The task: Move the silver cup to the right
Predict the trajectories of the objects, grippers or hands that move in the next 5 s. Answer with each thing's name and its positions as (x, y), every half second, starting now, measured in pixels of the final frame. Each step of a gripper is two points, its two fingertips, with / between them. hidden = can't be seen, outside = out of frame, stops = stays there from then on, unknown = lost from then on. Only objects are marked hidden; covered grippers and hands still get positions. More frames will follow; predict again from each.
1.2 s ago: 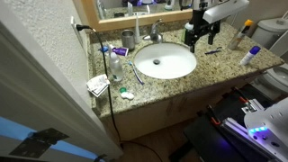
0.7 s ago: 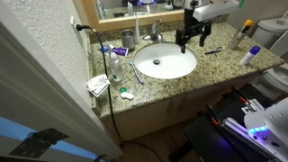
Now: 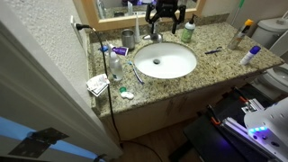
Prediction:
silver cup: (128, 40) (128, 40) (128, 40) (128, 40) (128, 40) (128, 40) (129, 40) (129, 37) (129, 33) (129, 30) hidden
gripper: (172, 34)/(153, 34) (158, 45)/(141, 43) (149, 35)/(133, 30) (145, 35)/(132, 28) (140, 36)/(128, 29) (141, 40)/(130, 34) (144, 45)/(134, 40) (139, 44)/(133, 41) (135, 41)/(134, 41) (137, 28)/(136, 27) outside

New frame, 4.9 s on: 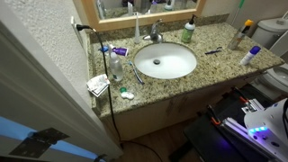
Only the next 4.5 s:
silver cup: hidden hidden hidden hidden hidden hidden (215, 18) (206, 26) (203, 29) (203, 29)
gripper: (151, 1)/(149, 1) outside outside outside outside (219, 5)/(219, 5) (218, 19)/(218, 19) (207, 28)/(207, 28) (205, 31)/(205, 31) (208, 26)/(207, 21)

